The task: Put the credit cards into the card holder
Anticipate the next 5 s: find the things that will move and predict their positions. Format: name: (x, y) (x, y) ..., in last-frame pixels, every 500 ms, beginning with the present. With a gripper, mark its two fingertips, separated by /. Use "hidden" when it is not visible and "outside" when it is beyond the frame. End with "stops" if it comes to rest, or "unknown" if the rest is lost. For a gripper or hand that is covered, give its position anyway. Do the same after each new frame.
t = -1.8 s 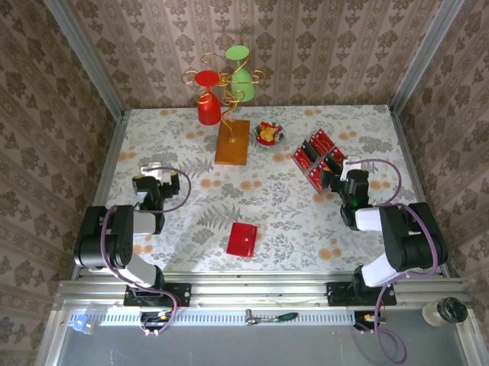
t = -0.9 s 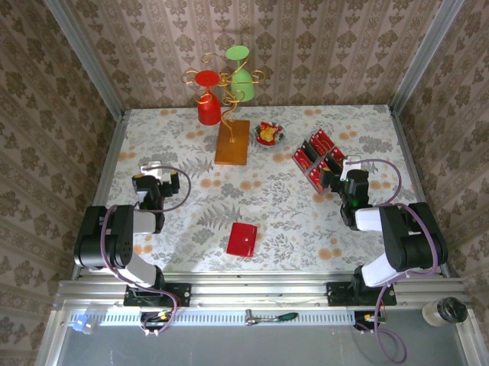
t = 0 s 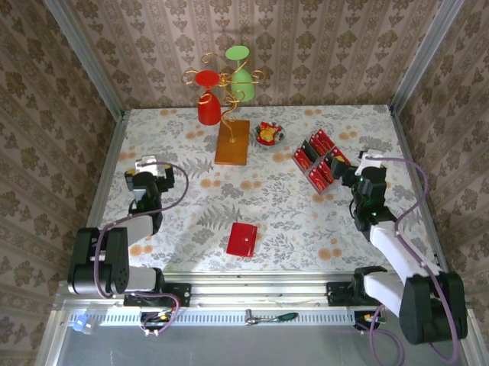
red card holder: (242, 239) (242, 239) (242, 239) (242, 239) (242, 239) (242, 239) (242, 239) (245, 220) (250, 188) (251, 169) (247, 168)
robot's left gripper: (136, 170)/(164, 166) (142, 158)/(171, 151) (186, 194)/(215, 194) (196, 209)/(224, 214) (199, 225)/(227, 231) (204, 231)/(231, 237) (206, 233)/(233, 240) (207, 234)/(234, 241) (200, 194)/(227, 191) (218, 155)/(237, 146) (234, 156)/(245, 147)
robot's right gripper: (341, 157)/(370, 162) (339, 159)/(357, 167) (273, 227)/(283, 229) (254, 231)/(262, 233) (250, 236)/(256, 237) (250, 236)/(258, 238) (249, 237)/(256, 239) (248, 238)/(251, 239) (258, 207)/(259, 207) (261, 169)/(261, 169) (257, 168)/(257, 168)

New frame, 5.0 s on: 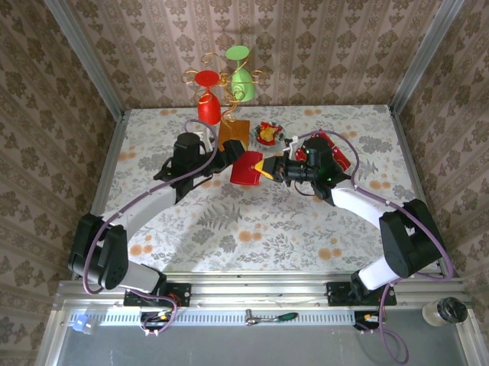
red card holder: (247, 168) (245, 169) (246, 172) (246, 174) (244, 173) (243, 168) (242, 162) (241, 156) (241, 153) stops
robot's left gripper: (234, 156)/(245, 147) (239, 154)/(245, 149) (241, 153)/(244, 151) (241, 156)/(242, 156) (237, 156)/(238, 155) (237, 154)/(238, 153) (238, 155)/(239, 153) (230, 140)/(230, 139) stops
robot's right gripper: (257, 168)/(257, 168) (255, 169)/(255, 169) (255, 169)/(255, 169) (256, 166)/(263, 171) (245, 172)/(258, 172) (247, 172)/(260, 170) (282, 181)/(293, 182) (256, 170)/(265, 175) (251, 160)/(257, 166) (260, 155)/(264, 162) (253, 160)/(257, 166)

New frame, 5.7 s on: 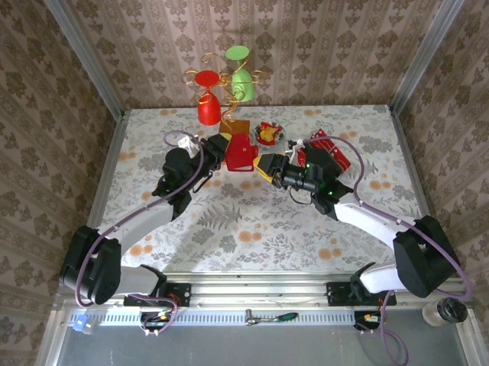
red card holder: (240, 153) (240, 152) (240, 152) (240, 151) (241, 154) (244, 167) (246, 172) (246, 174) (246, 175) (245, 186) (245, 199)
robot's left gripper: (229, 137)/(230, 136) (229, 137)/(229, 135) (231, 137)/(231, 136) (230, 135)/(230, 134) (231, 141)/(232, 135) (220, 160)/(230, 149) (231, 161)/(257, 163) (231, 168)/(258, 178) (226, 168)/(253, 177) (214, 180)/(241, 189) (209, 199)/(234, 206)
robot's right gripper: (254, 162)/(258, 168) (251, 161)/(254, 166) (252, 162)/(253, 166) (250, 160)/(251, 162) (254, 163)/(254, 163) (258, 173)/(258, 173) (259, 178)/(259, 178) (260, 180)/(260, 180) (260, 181)/(260, 181) (262, 185)/(262, 185) (261, 203)/(261, 203)

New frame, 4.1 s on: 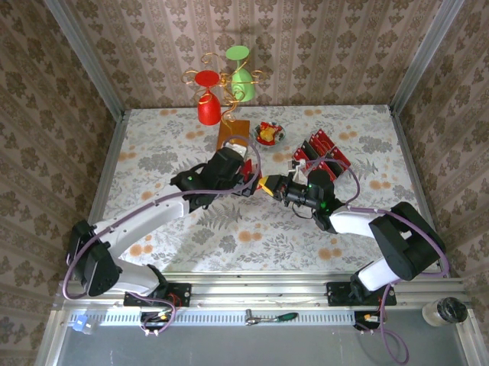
red card holder: (246, 175) (245, 188) (244, 201) (244, 214) (246, 223) (250, 224) stops
robot's left gripper: (224, 168)/(251, 178) (213, 184)/(239, 193) (209, 200)/(234, 208) (210, 205)/(234, 212) (218, 201)/(243, 209) (210, 201)/(235, 206) (224, 190)/(251, 197) (224, 204)/(249, 215) (208, 212)/(231, 221) stops
robot's right gripper: (261, 181)/(261, 181) (262, 188)/(262, 188) (261, 206)/(261, 206) (262, 214)/(262, 214) (264, 227)/(264, 227) (265, 227)/(265, 227) (265, 227)/(265, 227) (267, 227)/(267, 227) (274, 228)/(274, 228) (282, 212)/(288, 216) (268, 211)/(271, 212)

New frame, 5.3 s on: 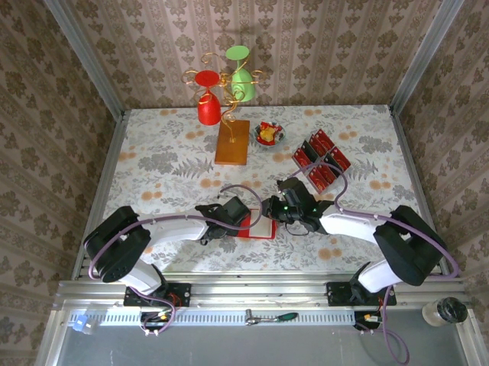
robot's left gripper: (209, 213)/(231, 220) (209, 215)/(232, 221) (209, 219)/(233, 224) (209, 218)/(232, 223) (207, 217)/(231, 223) (206, 218)/(229, 223) (205, 216)/(230, 221) (209, 212)/(232, 217) (217, 204)/(241, 209) (245, 197)/(268, 201) (235, 217)/(257, 219)
robot's right gripper: (261, 209)/(263, 210) (273, 216)/(276, 217) (277, 220)/(279, 221) (278, 221)/(280, 222) (271, 206)/(272, 206) (248, 214)/(249, 215) (244, 220)/(244, 220) (242, 218)/(242, 218) (256, 208)/(256, 208) (265, 212)/(265, 212) (269, 216)/(269, 216)

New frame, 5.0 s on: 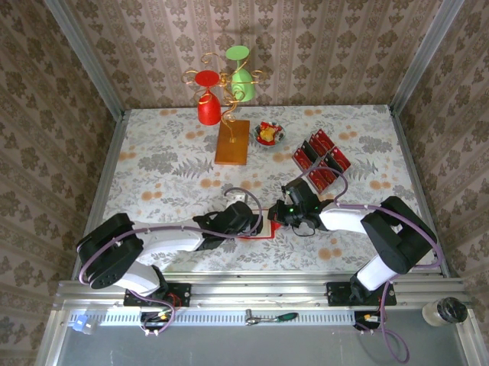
robot's left gripper: (235, 216)/(258, 219) (232, 220)/(253, 224) (231, 219)/(253, 224) (231, 219)/(254, 224) (232, 219)/(250, 223) (232, 219)/(249, 224) stops
robot's right gripper: (269, 216)/(269, 216) (267, 213)/(267, 213) (264, 215)/(264, 215) (259, 215)/(259, 215) (258, 216)/(258, 216) (254, 211)/(262, 213) (253, 213)/(261, 215) (251, 213)/(258, 215) (251, 209)/(260, 212) (251, 212)/(260, 215) (248, 212)/(257, 215)

